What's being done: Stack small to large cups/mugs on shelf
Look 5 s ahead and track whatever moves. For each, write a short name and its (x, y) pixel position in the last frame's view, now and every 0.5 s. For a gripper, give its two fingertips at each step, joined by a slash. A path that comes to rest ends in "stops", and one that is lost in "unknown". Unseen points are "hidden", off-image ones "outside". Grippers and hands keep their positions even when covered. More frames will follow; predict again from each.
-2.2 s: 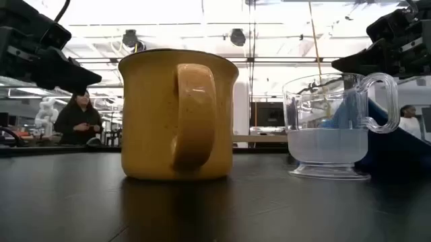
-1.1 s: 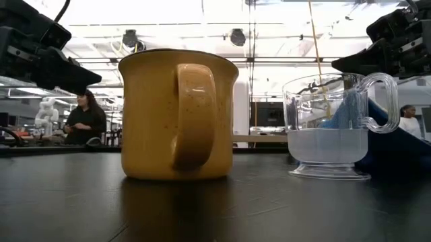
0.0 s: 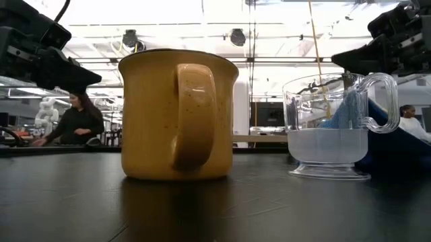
right gripper: (333, 58)/(334, 60) (332, 54)/(333, 56) (319, 38)/(321, 40) (314, 16)/(309, 20) (312, 15)/(302, 19) (304, 43)/(299, 38) (310, 26)/(289, 41) (310, 40)/(286, 59) (308, 64)/(285, 81) (310, 78)/(288, 93) (316, 85)/(295, 97)

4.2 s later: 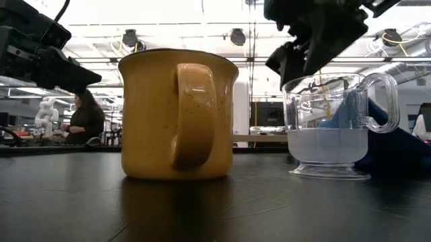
clear plastic cup with handle: (330, 125) (330, 125) (330, 125) (330, 125) (330, 125) (330, 125) (327, 116) (322, 104) (307, 76) (265, 30) (263, 41)
yellow ceramic mug: (178, 114) (178, 114) (178, 114) (178, 114) (178, 114) (178, 114) (178, 114) (178, 114) (178, 114) (166, 109) (182, 115)
blue towel: (374, 136) (374, 136) (374, 136) (374, 136) (374, 136) (374, 136) (372, 135) (370, 134) (361, 128) (345, 150) (343, 153)
right gripper: (307, 73)/(284, 90) (312, 81)/(291, 94) (318, 88)/(298, 98) (321, 90)/(302, 100) (316, 91)/(297, 100) (315, 97)/(300, 101) (305, 96)/(295, 99) (293, 92)/(287, 96) (282, 69)/(278, 73) (261, 48)/(257, 47) (257, 43)/(253, 44)

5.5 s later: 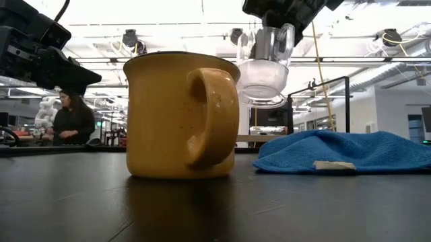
clear plastic cup with handle: (263, 67) (273, 85) (273, 85) (259, 73) (244, 62) hidden hidden hidden hidden hidden hidden
right gripper: (257, 65)/(253, 65) (263, 79)/(259, 81) (262, 79)/(259, 81) (251, 67)/(248, 68) (241, 55)/(237, 56) (230, 63)/(227, 63) (220, 74)/(217, 74) (214, 81)/(210, 81) (209, 78)/(206, 78) (207, 79)/(204, 79) (205, 87)/(201, 87)

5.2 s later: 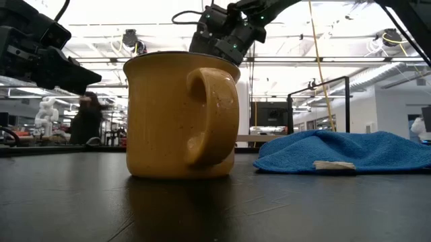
right gripper: (203, 91)/(199, 91) (201, 91)/(198, 91) (200, 93)/(197, 93) (200, 93)/(197, 93) (203, 96)/(200, 96) (205, 98)/(202, 98) (205, 98)/(201, 98) (209, 101)/(206, 101) (214, 106)/(210, 106) (219, 103)/(215, 103) (222, 99)/(219, 99)

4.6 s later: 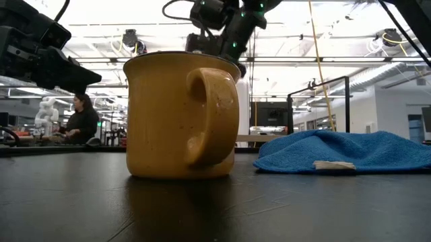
clear plastic cup with handle: hidden hidden (224, 103) (224, 108) (222, 110) (221, 111) stops
right gripper: (220, 102)/(216, 102) (222, 98)/(219, 98) (225, 98)/(221, 98) (225, 104)/(222, 104) (226, 108)/(222, 108) (224, 103)/(214, 103) (222, 96)/(205, 94) (226, 86)/(205, 85) (233, 78)/(212, 77) (245, 97)/(223, 96) (247, 105)/(225, 104)

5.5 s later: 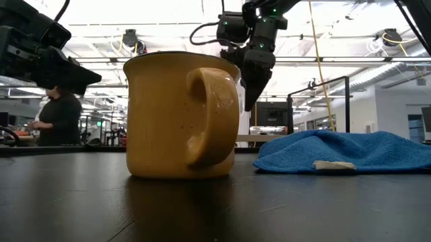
right gripper: (248, 110)/(224, 109) (244, 107)/(221, 105) (240, 103)/(218, 102) (238, 103)/(217, 102) (237, 104)/(217, 103) (236, 105)/(217, 104) (234, 100)/(215, 99) (233, 99)/(213, 98) (233, 99)/(213, 97) (232, 94)/(211, 92) (232, 92)/(210, 90)

